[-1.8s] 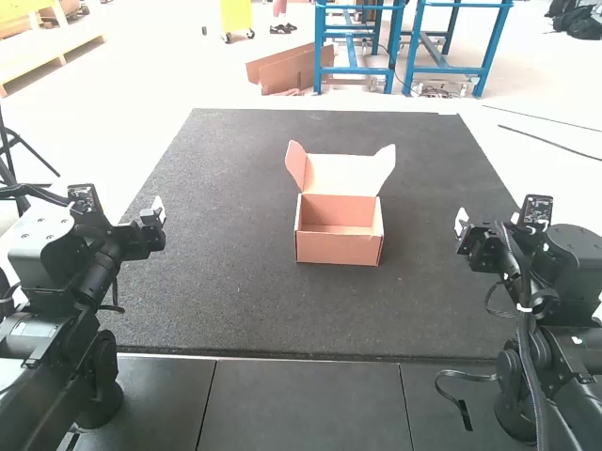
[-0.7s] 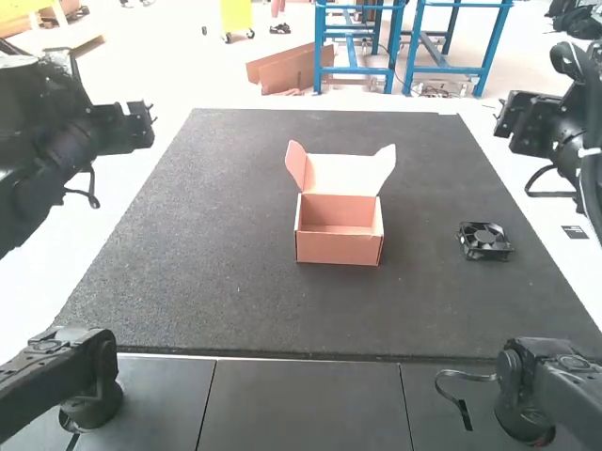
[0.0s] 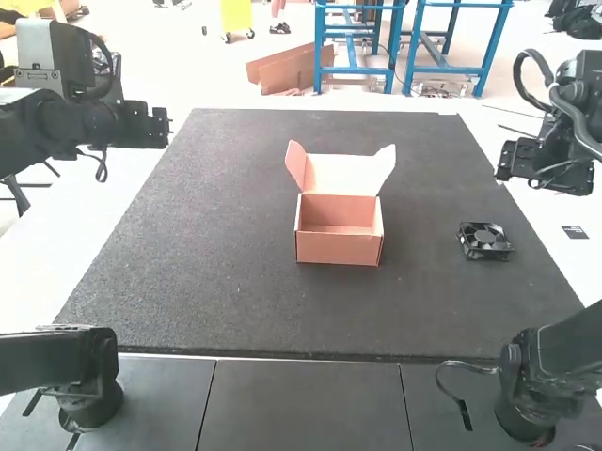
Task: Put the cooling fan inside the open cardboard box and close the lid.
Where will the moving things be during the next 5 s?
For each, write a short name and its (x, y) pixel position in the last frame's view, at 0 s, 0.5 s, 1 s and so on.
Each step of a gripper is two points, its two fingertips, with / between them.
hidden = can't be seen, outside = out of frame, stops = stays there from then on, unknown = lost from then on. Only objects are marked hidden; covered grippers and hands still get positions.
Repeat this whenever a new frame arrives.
black cooling fan: (485, 241) (485, 241) (486, 241) (487, 241) (488, 241) (489, 223) (443, 165) (360, 163) (342, 195) (339, 210) (335, 220)
robot's left gripper: (118, 130)/(170, 127) (120, 130)/(172, 129) (120, 126)/(172, 125) (120, 128)/(172, 127) (120, 126)/(172, 124) (119, 118)/(171, 117) (116, 117)/(169, 116) (123, 132)/(174, 131) (122, 122)/(174, 121) (127, 115)/(178, 114) (173, 119)/(219, 121)
robot's right gripper: (504, 181)/(555, 189) (518, 221)/(566, 222) (506, 221)/(547, 221) (503, 231)/(541, 231) (510, 240)/(526, 241) (509, 243)/(509, 243) (471, 167)/(471, 167) (366, 168)/(366, 168) (365, 194)/(365, 194) (353, 205)/(363, 207) (349, 135)/(387, 147)

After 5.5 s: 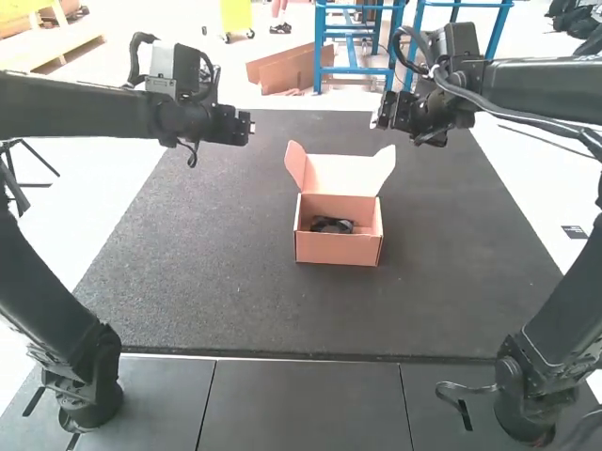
robot's left gripper: (210, 126)/(251, 127) (227, 137)/(265, 139) (242, 139)/(278, 141) (253, 147)/(288, 149) (263, 149)/(296, 150) (265, 151)/(298, 152) (269, 153)/(302, 154) (269, 153)/(302, 154) (269, 152)/(302, 154) (275, 143)/(309, 145) (272, 142)/(307, 144)
robot's right gripper: (375, 125)/(412, 134) (367, 140)/(403, 146) (369, 148)/(404, 154) (374, 145)/(408, 153) (376, 150)/(403, 156) (382, 151)/(398, 154) (385, 147)/(396, 149) (388, 146)/(394, 147) (386, 144)/(386, 144) (382, 142)/(382, 142) (385, 148)/(385, 148)

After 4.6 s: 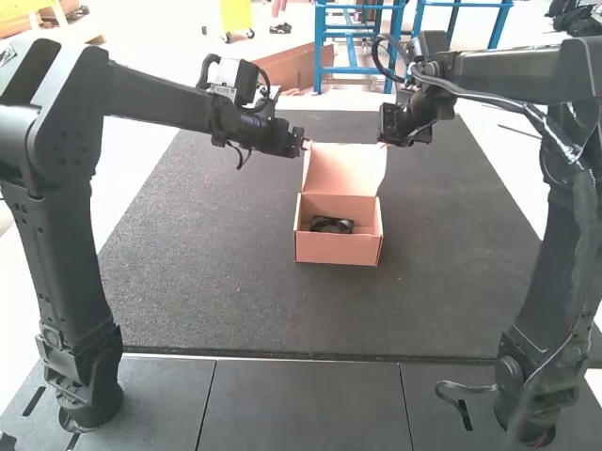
cardboard box with hinged lid: (340, 204) (341, 202) (339, 203) (339, 204) (339, 209) (343, 220) (343, 222) (343, 222) (343, 222) (343, 226) (342, 230)
robot's left gripper: (275, 144)/(309, 146) (273, 145)/(307, 147) (270, 166)/(305, 170) (269, 172)/(303, 176) (274, 187)/(308, 192) (268, 202)/(302, 211) (244, 153)/(284, 161) (280, 137)/(319, 146) (311, 154)/(349, 164) (312, 169)/(349, 178) (318, 188)/(354, 199)
robot's right gripper: (382, 143)/(382, 143) (386, 149)/(386, 149) (376, 162)/(376, 162) (375, 171)/(376, 171) (379, 188)/(379, 188) (386, 213)/(386, 213) (386, 150)/(426, 157) (432, 127)/(475, 137) (431, 133)/(474, 140) (426, 148)/(467, 154) (425, 150)/(467, 154)

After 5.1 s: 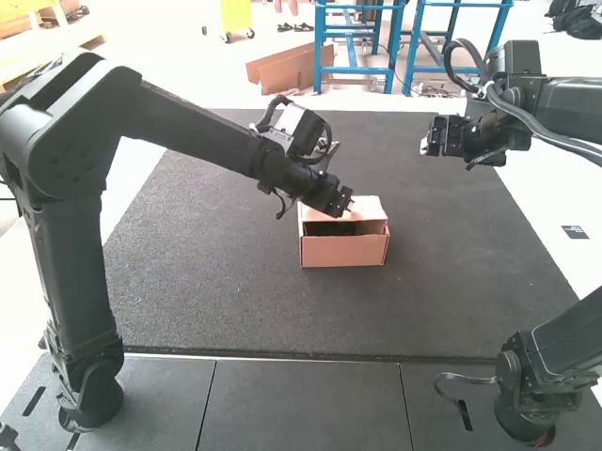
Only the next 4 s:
robot's left gripper: (316, 195)/(352, 206) (313, 202)/(348, 214) (283, 108)/(321, 111) (224, 83)/(269, 81) (182, 139)/(228, 139) (167, 181)/(212, 181) (125, 199)/(174, 193) (125, 213)/(174, 207) (124, 213)/(173, 207)
robot's right gripper: (425, 150)/(467, 155) (425, 151)/(467, 156) (425, 131)/(467, 135) (451, 120)/(502, 117) (471, 147)/(528, 145) (469, 184)/(525, 180) (464, 197)/(520, 194) (456, 219)/(507, 217) (455, 218)/(506, 217)

